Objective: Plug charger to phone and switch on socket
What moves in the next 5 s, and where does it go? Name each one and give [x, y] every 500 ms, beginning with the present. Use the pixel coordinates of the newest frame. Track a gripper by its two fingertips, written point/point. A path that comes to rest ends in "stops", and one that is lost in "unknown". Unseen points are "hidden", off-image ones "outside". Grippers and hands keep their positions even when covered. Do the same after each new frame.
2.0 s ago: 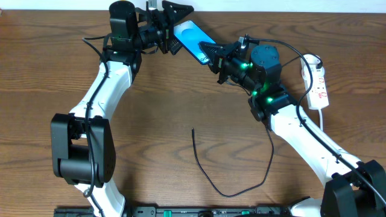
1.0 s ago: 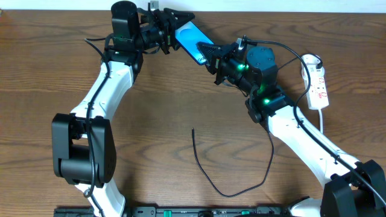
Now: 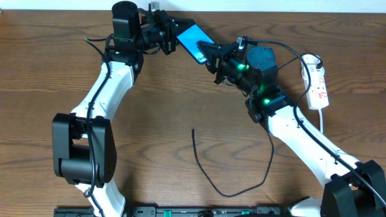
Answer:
blue Galaxy smartphone: [195, 43] [195, 44] [184, 41] [170, 38] [153, 36] [132, 46] [125, 50] stops
robot's left gripper: [197, 26]/[197, 25] [198, 26]/[198, 25] [198, 27]/[199, 26] [180, 21]/[180, 20] [151, 20]/[151, 19] [133, 29]/[133, 28] stops
robot's right gripper: [198, 45]/[198, 45] [199, 42]/[198, 48] [199, 35]/[197, 55] [198, 32]/[197, 58] [201, 32]/[202, 55] [197, 38]/[205, 56] [202, 47]/[218, 65] [212, 84]/[239, 98] [202, 97]/[231, 107] [189, 119]/[217, 123] [182, 130]/[210, 131]

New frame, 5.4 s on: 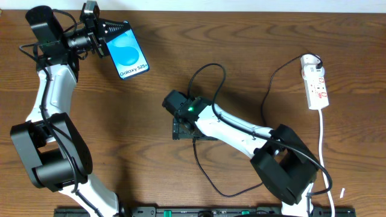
black charger cable: [273, 148] [273, 148] [273, 148] [273, 148] [273, 148] [273, 148] [273, 148] [273, 148] [271, 147] [263, 140] [254, 133]
robot's right gripper: [180, 133]/[207, 134] [179, 135]/[205, 136] [179, 136]/[205, 137] [184, 135]/[198, 135] [187, 136]/[196, 136] [188, 137]/[194, 137] [190, 138]/[193, 138] [191, 138]/[191, 138] [191, 133]/[191, 133] [198, 103]/[198, 103] [168, 97]/[168, 97]

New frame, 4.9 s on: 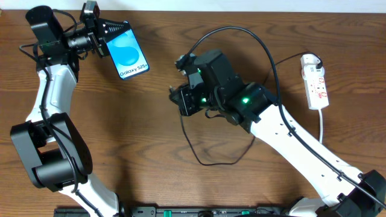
blue Galaxy smartphone: [125, 51] [125, 51] [126, 49] [130, 47] [137, 42] [137, 37] [141, 35] [146, 36] stops
black charger cable: [255, 134] [251, 129] [251, 129] [250, 128] [250, 127] [249, 126] stops
robot's left gripper: [132, 30]/[132, 30] [132, 30]/[132, 30] [132, 30]/[132, 30] [136, 26]/[136, 25] [140, 19]/[139, 19] [137, 9]/[137, 9] [148, 10]/[148, 10] [149, 10]/[149, 10] [150, 11]/[149, 10] [150, 12]/[150, 12] [152, 13]/[152, 13]
robot's right gripper: [171, 97]/[171, 97] [172, 91]/[172, 91] [171, 96]/[171, 96] [168, 90]/[168, 90] [166, 86]/[166, 86] [166, 84]/[166, 84] [164, 80]/[164, 80] stops

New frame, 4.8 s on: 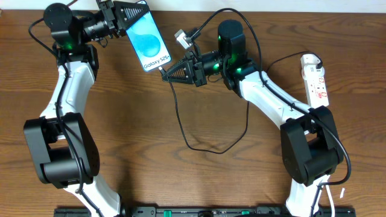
blue Galaxy smartphone: [146, 38] [148, 37] [148, 36] [148, 36] [148, 38] [148, 38] [148, 38] [149, 39] [150, 44] [147, 47] [136, 46]
black charger cable: [247, 124] [246, 124] [245, 124] [244, 124] [243, 124] [243, 124] [243, 124] [243, 124] [243, 125] [243, 126] [237, 127]
robot's left gripper: [150, 12]/[150, 12] [153, 13]/[153, 13] [153, 12]/[153, 12] [153, 11]/[153, 11] [154, 15]/[154, 15] [154, 15]/[154, 15] [154, 15]/[154, 15] [154, 14]/[154, 14] [157, 20]/[156, 20] [155, 25]/[155, 25] [140, 22]/[140, 22]
robot's right gripper: [164, 78]/[164, 78] [164, 78]/[164, 78] [164, 77]/[164, 77] [163, 74]/[163, 74] [163, 76]/[163, 76] [163, 76]/[163, 76] [163, 74]/[163, 74] [162, 72]/[162, 72] [162, 69]/[162, 68] [162, 69]/[162, 66] [168, 66]/[168, 60]

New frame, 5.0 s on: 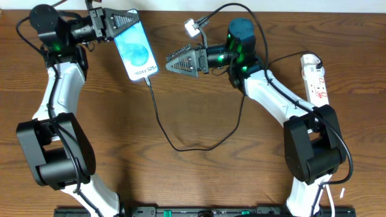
blue Galaxy smartphone: [135, 46] [133, 46] [136, 57] [141, 71] [146, 84] [147, 101] [145, 112] [143, 115] [143, 118] stops
black charger cable: [237, 127] [235, 127] [234, 129] [237, 134] [243, 139] [250, 144] [252, 145] stops
robot's left gripper: [140, 22]/[140, 22] [138, 22]/[138, 21] [140, 30]/[140, 30] [146, 53]/[145, 53] [147, 64]/[147, 63] [144, 87]/[145, 86] [139, 96]/[140, 96] [137, 101]/[138, 100] [135, 104]/[138, 101] [134, 106]/[140, 99] [134, 109]/[143, 98]
robot's right gripper: [169, 66]/[169, 60] [175, 73]/[188, 75] [191, 81]/[213, 84] [206, 69]/[232, 72] [211, 60]/[239, 62] [213, 61]/[241, 63] stops

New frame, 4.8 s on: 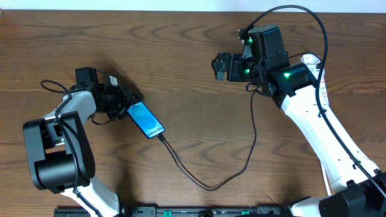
blue Galaxy smartphone: [145, 118] [145, 120] [145, 121] [145, 124] stops
robot's left gripper: [134, 107]/[141, 99] [133, 110]/[145, 96] [133, 113]/[146, 97] [132, 120]/[145, 102] [130, 122]/[144, 103] [128, 126]/[142, 107] [126, 127]/[142, 109] [115, 116]/[137, 105] [124, 107]/[154, 111] [116, 103]/[149, 108] [116, 103]/[148, 108]
robot's right gripper: [213, 63]/[242, 65] [213, 63]/[242, 66] [214, 64]/[242, 66] [214, 64]/[242, 67] [214, 64]/[242, 67] [214, 65]/[242, 67] [214, 65]/[242, 67] [215, 64]/[244, 66] [216, 66]/[245, 68] [218, 73]/[247, 75] [229, 75]/[257, 77]

